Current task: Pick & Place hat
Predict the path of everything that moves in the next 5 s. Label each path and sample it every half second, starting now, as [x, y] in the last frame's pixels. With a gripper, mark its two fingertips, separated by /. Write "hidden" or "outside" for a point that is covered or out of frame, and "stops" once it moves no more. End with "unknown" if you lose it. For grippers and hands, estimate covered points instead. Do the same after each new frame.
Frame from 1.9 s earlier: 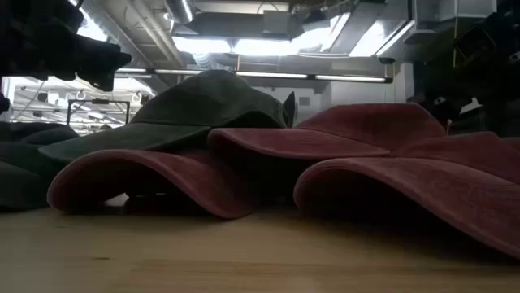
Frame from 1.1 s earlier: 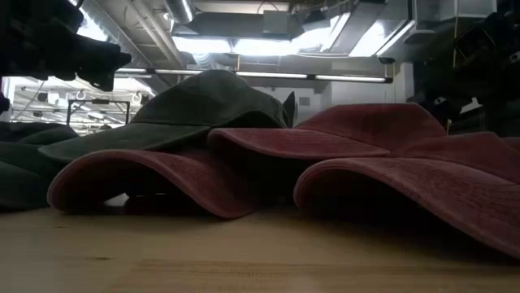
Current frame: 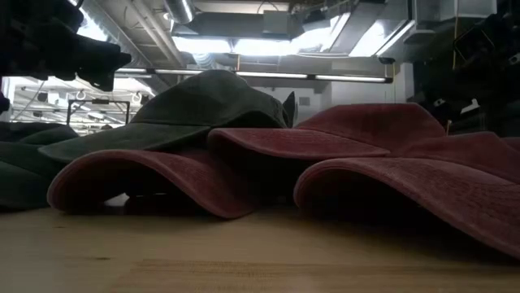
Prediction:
robot's right gripper: [420, 90]/[420, 91] [421, 87]/[420, 88] [428, 78]/[428, 78] [410, 64]/[409, 65] [391, 90]/[390, 90] [340, 72]/[339, 73] [326, 40]/[325, 40] [295, 58]/[286, 53] [269, 71]/[262, 60] [249, 78]/[253, 88] [235, 74]/[244, 92]

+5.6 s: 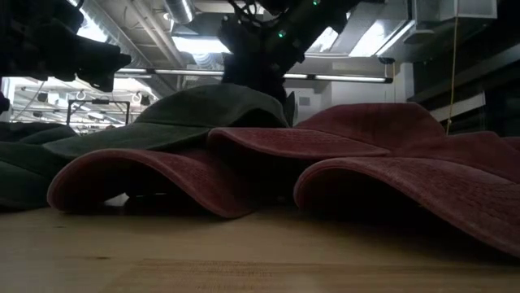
green baseball cap: [190, 121] [200, 123] [209, 123] [216, 117] [276, 70] [292, 23] [296, 24] [300, 34] [299, 40] [294, 44] [288, 47]
robot's left gripper: [129, 57]/[119, 50] [129, 57]/[119, 50] [129, 57]/[119, 50] [129, 57]/[119, 50] [129, 57]/[119, 50] [129, 57]/[119, 50] [129, 57]/[119, 50] [128, 16]/[118, 3] [143, 34]/[137, 23] [166, 9]/outside [213, 1]/outside
robot's right gripper: [215, 112]/[230, 119] [237, 120]/[249, 125] [241, 120]/[241, 120] [240, 95]/[241, 96] [269, 8]/[269, 9] outside outside outside outside outside outside

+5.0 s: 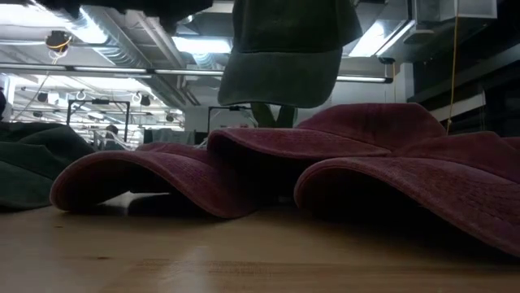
green baseball cap: [288, 47] [280, 69] [271, 70] [258, 73] [244, 77] [223, 85] [195, 98] [168, 110] [160, 137] [158, 142] [157, 148]
robot's left gripper: [213, 1]/outside [236, 9]/outside [252, 21]/[247, 9] [247, 25]/[244, 20] [237, 31]/[237, 31] [199, 15]/[199, 15] [174, 34]/[175, 34] [168, 74]/[168, 74] [163, 108]/[163, 108] [158, 113]/[158, 113] [155, 124]/[156, 125]
robot's right gripper: outside [266, 8]/[266, 8] [261, 2]/[260, 3] outside [260, 8]/[257, 19] [286, 44]/[286, 57] [305, 70]/[306, 76] stops

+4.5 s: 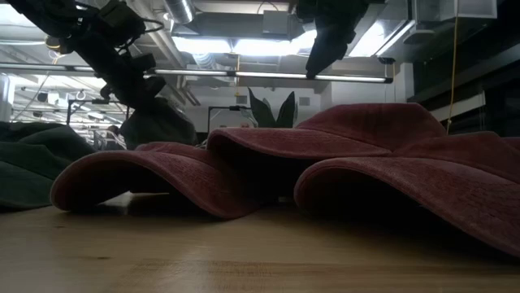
robot's left gripper: [158, 113]/[158, 113] [155, 124]/[156, 125] [158, 111]/[165, 112] [169, 74]/[176, 71] [170, 42]/[174, 34] [170, 46]/[174, 37] [170, 49]/[174, 40] [177, 55]/[179, 45] [178, 53]/[179, 42] [156, 75]/[154, 63] [103, 82]/[101, 66]
robot's right gripper: [306, 70]/[307, 76] [306, 70]/[307, 76] [306, 71]/[307, 76] [326, 83]/[321, 87] [343, 68]/[332, 80] [359, 76]/[353, 94] [392, 56]/[375, 73] [411, 47]/[393, 61] [409, 76]/[398, 86] stops

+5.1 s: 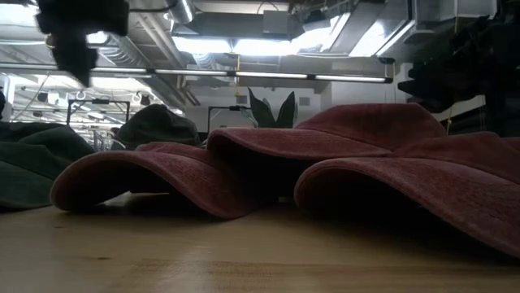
green baseball cap: [28, 164] [28, 164] [28, 164] [28, 164] [28, 164] [29, 165] [31, 163] [42, 145] [69, 105] [96, 65] [143, 58]
robot's left gripper: [83, 89]/[81, 73] [27, 107]/[13, 99] [43, 110]/[30, 106] [39, 111]/[19, 103] [41, 125]/[18, 124] [47, 139]/[25, 146] [35, 150]/[22, 152] [47, 111]/[45, 109] outside outside outside

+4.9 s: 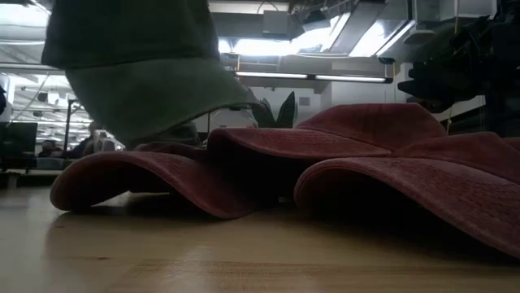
green baseball cap: [140, 59] [156, 57] [161, 65] [159, 78] [155, 96] [157, 105] [158, 108] [156, 93] [158, 68] [166, 60] [165, 59]
robot's left gripper: outside outside [180, 11]/[179, 10] [174, 36]/[174, 36] [173, 63]/[173, 64] [178, 76]/[177, 77] [178, 79]/[178, 80] [169, 53]/[169, 54] [165, 25]/[165, 25] [171, 14]/[171, 14] [171, 11]/[172, 11]

